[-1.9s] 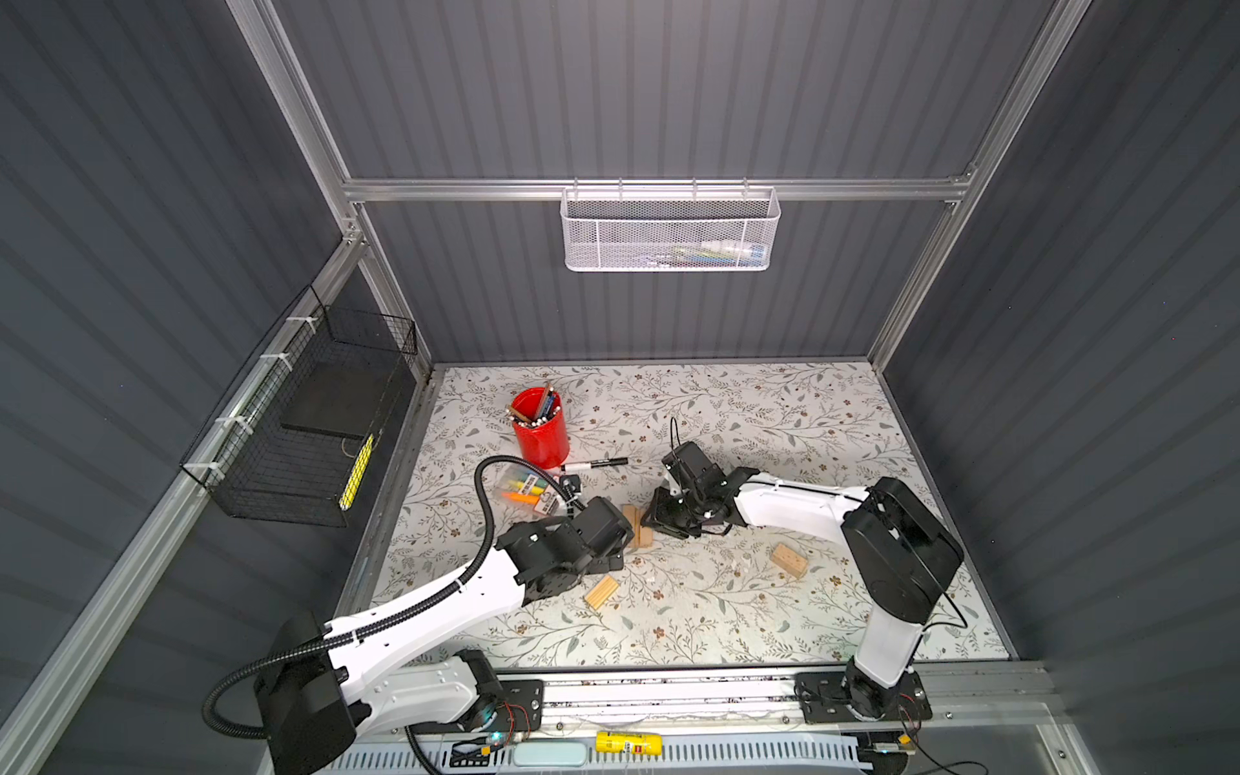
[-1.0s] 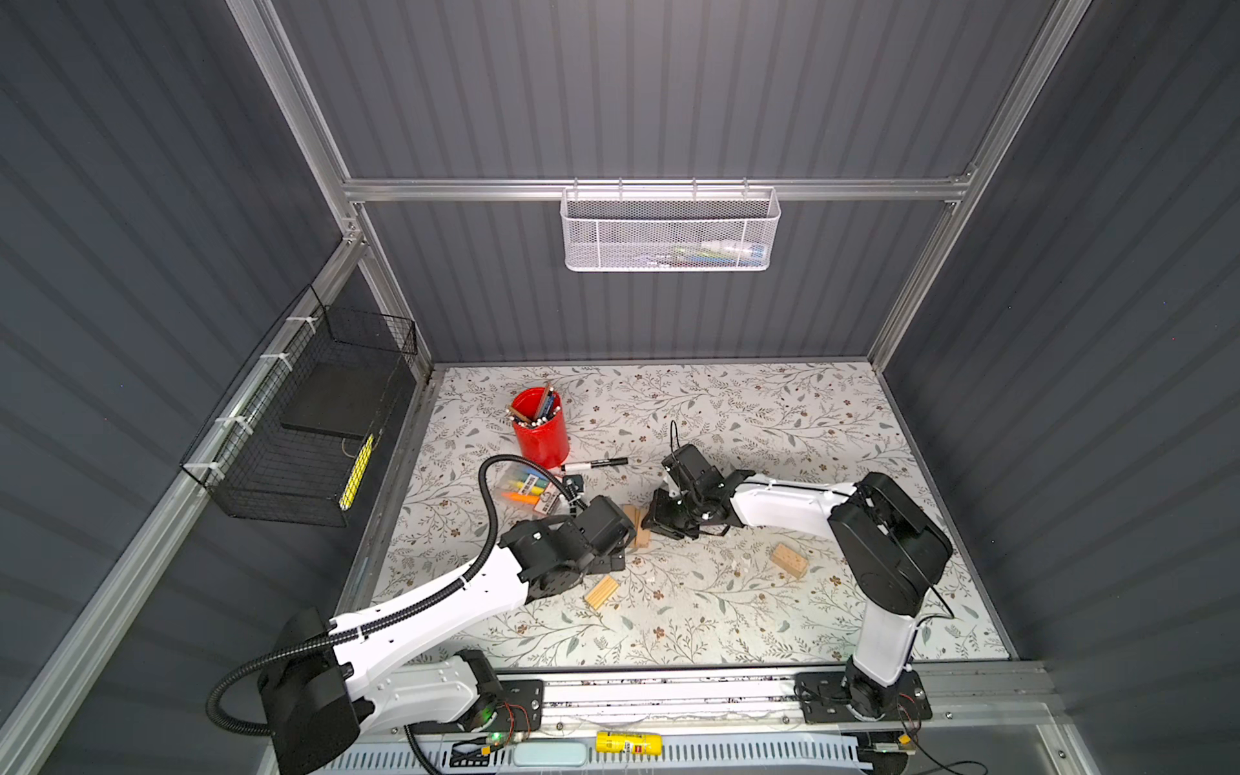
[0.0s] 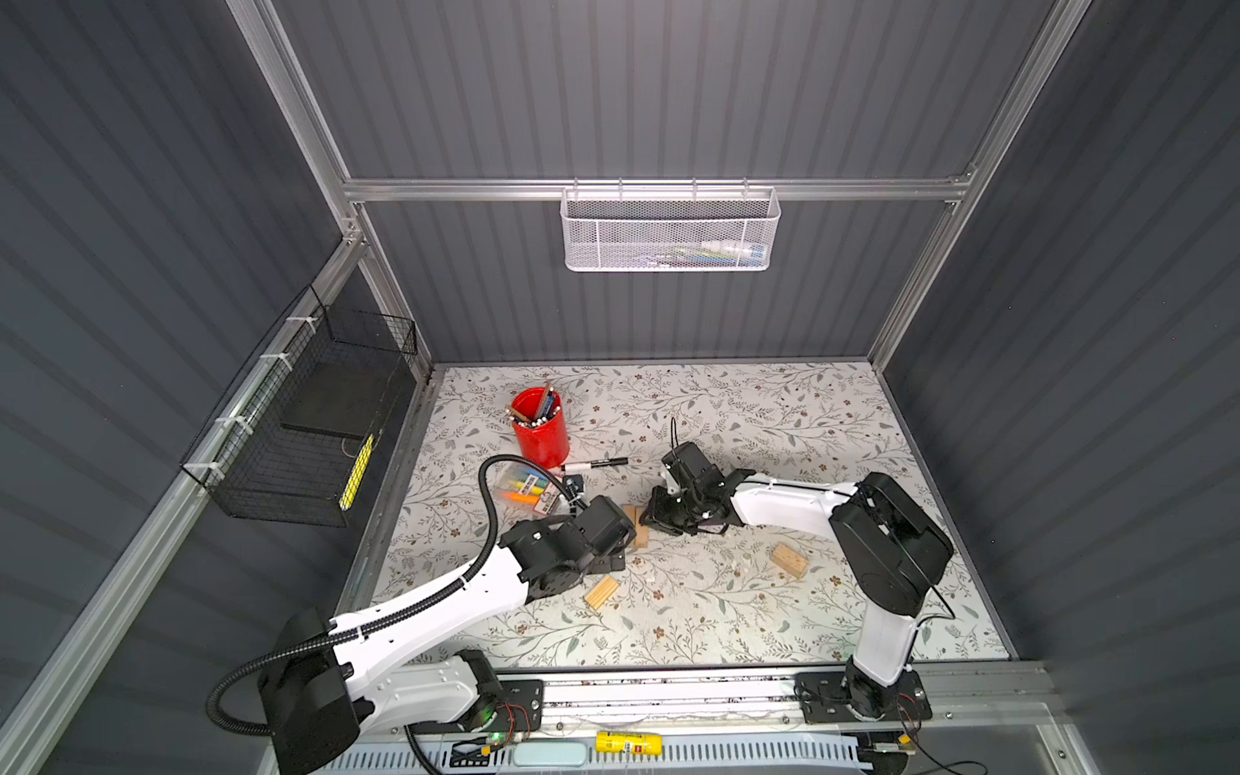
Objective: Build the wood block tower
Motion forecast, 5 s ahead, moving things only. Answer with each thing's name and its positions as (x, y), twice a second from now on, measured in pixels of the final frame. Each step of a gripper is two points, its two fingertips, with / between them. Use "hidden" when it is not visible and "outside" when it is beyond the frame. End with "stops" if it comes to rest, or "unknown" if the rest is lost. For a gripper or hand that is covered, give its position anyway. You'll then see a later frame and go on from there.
robot's left gripper: (559, 545)/(613, 541) (558, 545)/(612, 541) (555, 544)/(609, 539) (555, 544)/(609, 539) (555, 541)/(609, 538) (558, 527)/(610, 536) (559, 528)/(603, 535) (573, 542)/(605, 543) (570, 548)/(590, 547) stops
robot's right gripper: (639, 521)/(648, 524) (648, 546)/(656, 549) (644, 552)/(651, 555) (645, 551)/(652, 553) (662, 532)/(683, 535) (693, 530)/(733, 535) stops

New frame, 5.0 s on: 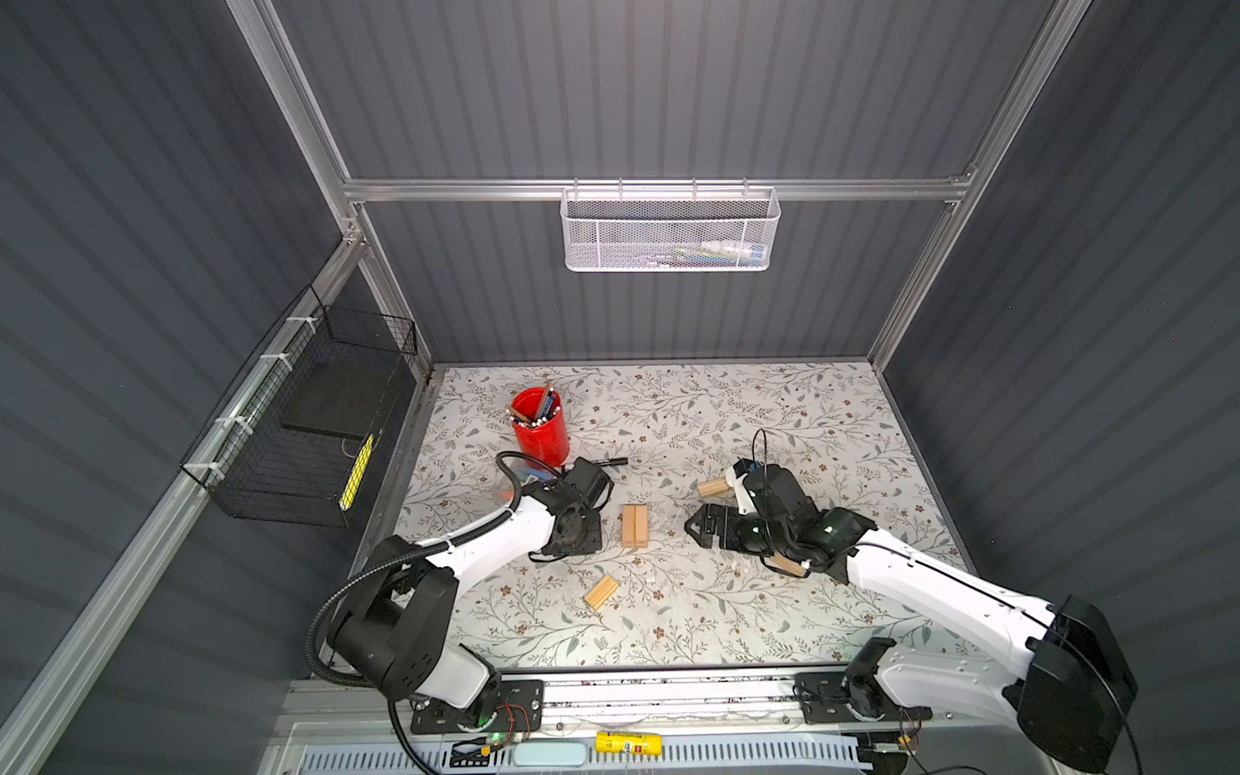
robot's left gripper: (574, 545)/(590, 543) (618, 522)/(635, 521) (628, 528)/(644, 529) (634, 522)/(649, 522) (633, 522)/(648, 522) (633, 523)/(648, 523) (629, 527)/(644, 527) (630, 527)/(644, 527) (629, 527)/(645, 527) (627, 526)/(648, 526) (620, 506)/(655, 504)
robot's right gripper: (686, 526)/(726, 533) (701, 521)/(741, 533) (701, 520)/(741, 534) (703, 518)/(742, 533) (703, 519)/(742, 533) (703, 518)/(742, 533) (704, 520)/(742, 535) (703, 518)/(742, 533) (703, 518)/(741, 533) (704, 517)/(742, 532) (723, 505)/(764, 522)

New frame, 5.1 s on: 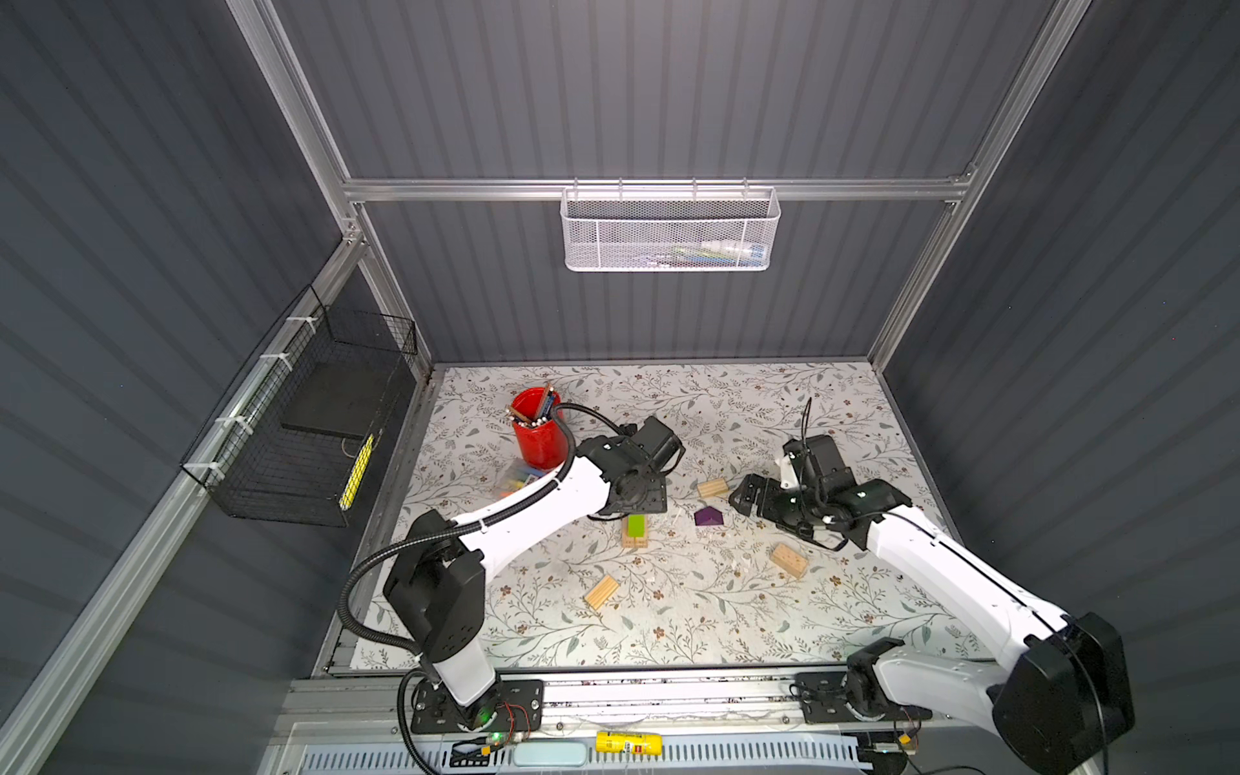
plain wooden block: (789, 560) (789, 560) (786, 563) (783, 567) (781, 570) (780, 569) (779, 566) hidden hidden hidden (632, 513)
robot's left gripper: (619, 502)/(656, 500) (608, 511)/(660, 509) (609, 516)/(661, 515) (601, 514)/(654, 513) (592, 515)/(646, 512) (590, 511)/(644, 508) (590, 510)/(644, 507) (570, 511)/(624, 506) (541, 525)/(597, 515) (521, 536)/(577, 522) (517, 542)/(572, 527)
robot's right gripper: (730, 500)/(772, 518) (752, 508)/(795, 529) (749, 537)/(793, 558) (751, 563)/(792, 572) (764, 570)/(792, 575) (769, 575)/(788, 577) (767, 563)/(784, 565) (736, 526)/(753, 528) (666, 502)/(683, 502) (626, 511)/(642, 511) (624, 518)/(640, 519)

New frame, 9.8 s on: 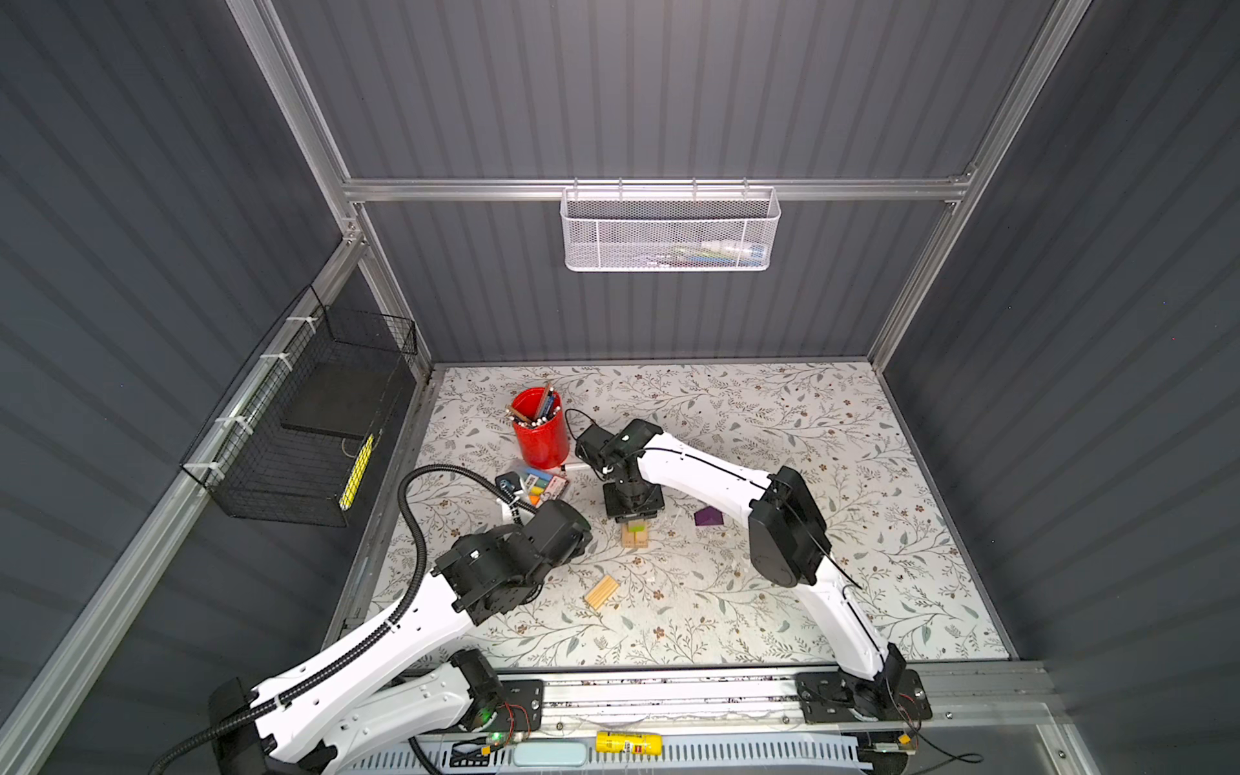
robot's left gripper: (512, 542)/(566, 523) (512, 542)/(566, 523) (511, 542)/(566, 524) (511, 542)/(566, 524) (511, 542)/(566, 524) (510, 543)/(565, 525) (528, 552)/(583, 546) (565, 575)/(610, 578) (586, 580)/(620, 583) (596, 595)/(621, 601) (595, 594)/(614, 594)
robot's right gripper: (625, 521)/(641, 518) (623, 522)/(639, 522) (620, 522)/(642, 523) (622, 516)/(643, 517) (623, 512)/(639, 513) (614, 504)/(643, 505) (637, 512)/(688, 509) (663, 542)/(708, 536) (668, 531)/(710, 528) stops

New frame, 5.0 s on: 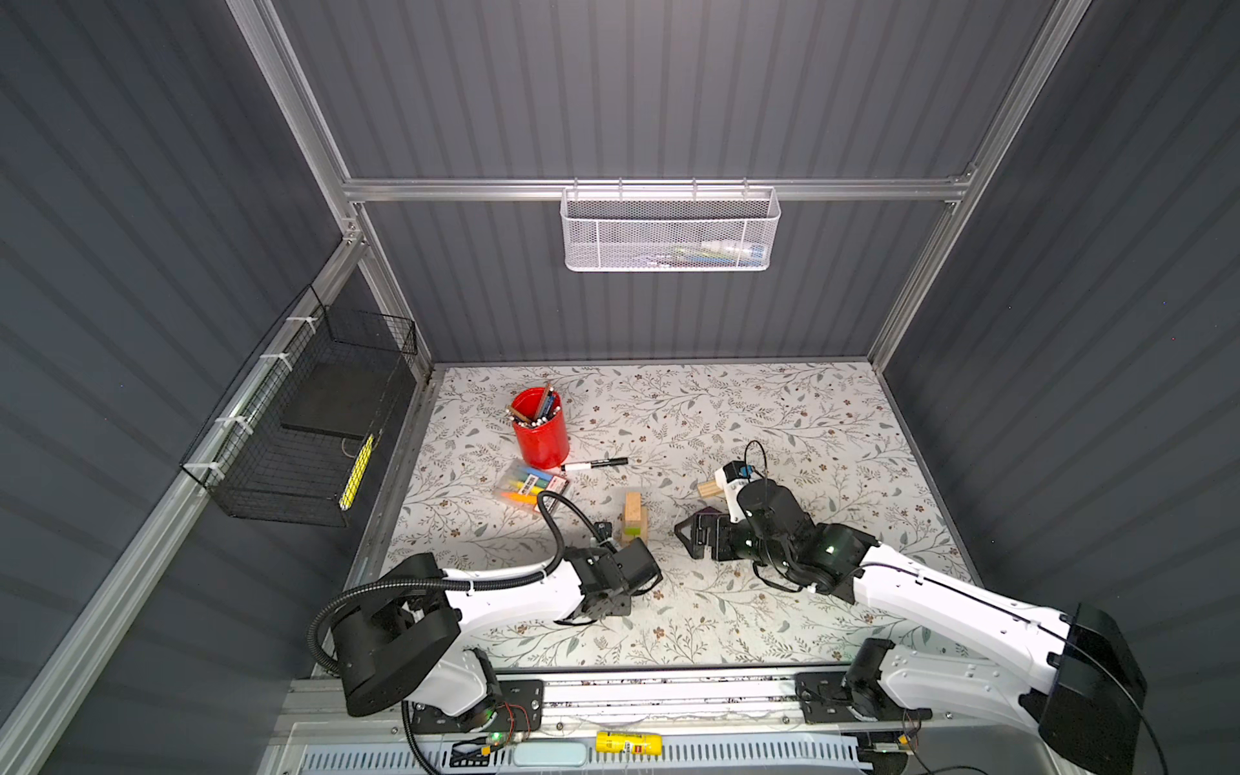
robot's left gripper: (595, 594)/(614, 594) (589, 598)/(604, 597) (604, 556)/(620, 555) (619, 519)/(635, 517) (627, 510)/(642, 509) stops
robot's right gripper: (676, 530)/(717, 528) (672, 527)/(713, 525) (694, 514)/(738, 519) (710, 511)/(753, 525) (705, 510)/(747, 524) stops

